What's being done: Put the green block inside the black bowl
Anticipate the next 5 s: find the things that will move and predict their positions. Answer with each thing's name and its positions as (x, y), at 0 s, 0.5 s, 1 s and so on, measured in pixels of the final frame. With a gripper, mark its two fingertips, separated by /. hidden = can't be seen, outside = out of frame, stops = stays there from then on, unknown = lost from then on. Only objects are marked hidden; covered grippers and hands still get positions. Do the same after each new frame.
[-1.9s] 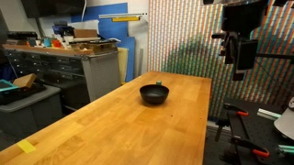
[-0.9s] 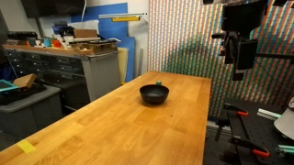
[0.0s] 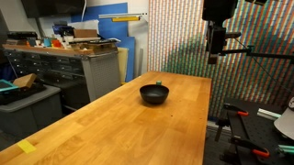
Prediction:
gripper: (208, 51)/(211, 63) (186, 42)/(184, 51) (171, 45)/(167, 52) (164, 48)/(159, 55) (161, 52)/(156, 59) (159, 56)/(156, 63) (158, 61)/(155, 67) (157, 67)/(154, 74) (158, 72)/(155, 78) (158, 74)/(155, 80) (159, 77)/(155, 83)

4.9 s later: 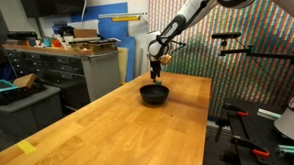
green block: (159, 83) (159, 83) (159, 83) (159, 81) (159, 75) (157, 70) (155, 75) (157, 84) (160, 92) (158, 96) (157, 97)
gripper: (159, 77)/(155, 82) (159, 80)/(155, 85) (159, 82)/(157, 85) (159, 82)/(157, 84) (159, 75)/(156, 77) (157, 70)/(155, 72) (153, 75)/(151, 77) (156, 84)/(153, 86) (159, 92)/(157, 95) (156, 96)/(154, 99) (155, 89)/(151, 96)

